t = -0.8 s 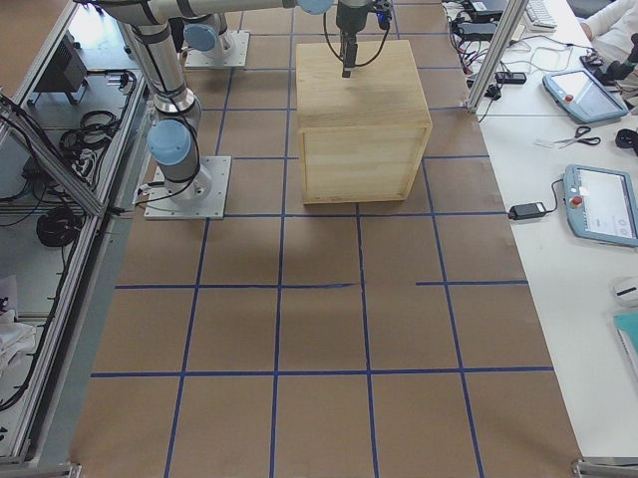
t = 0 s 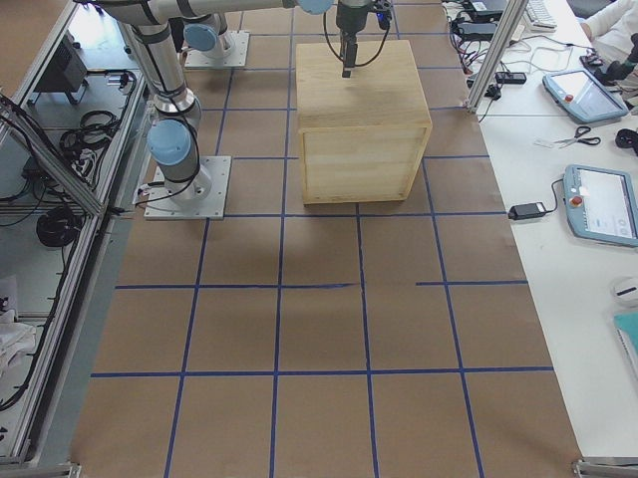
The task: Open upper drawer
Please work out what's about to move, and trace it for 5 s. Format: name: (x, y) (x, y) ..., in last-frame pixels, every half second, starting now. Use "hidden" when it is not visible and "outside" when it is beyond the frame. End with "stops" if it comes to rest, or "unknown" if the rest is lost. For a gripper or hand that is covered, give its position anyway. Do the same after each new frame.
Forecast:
light wooden drawer: hidden hidden hidden hidden hidden hidden hidden (353, 69) (350, 54) stops

